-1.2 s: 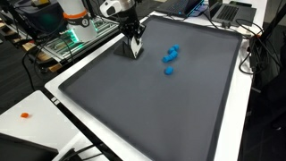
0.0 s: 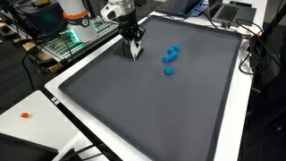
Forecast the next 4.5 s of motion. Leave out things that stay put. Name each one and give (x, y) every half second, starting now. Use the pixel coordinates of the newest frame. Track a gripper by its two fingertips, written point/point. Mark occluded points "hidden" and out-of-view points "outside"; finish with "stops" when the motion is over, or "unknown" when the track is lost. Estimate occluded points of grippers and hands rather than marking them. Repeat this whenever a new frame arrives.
gripper: (137, 46)/(137, 46) (137, 46)/(138, 46) (137, 46)/(138, 46) (135, 47)/(140, 47) (131, 46)/(144, 46) (129, 41)/(144, 41) (125, 34)/(142, 35) (131, 26)/(150, 22) (147, 18)/(162, 11) (156, 19)/(166, 11)

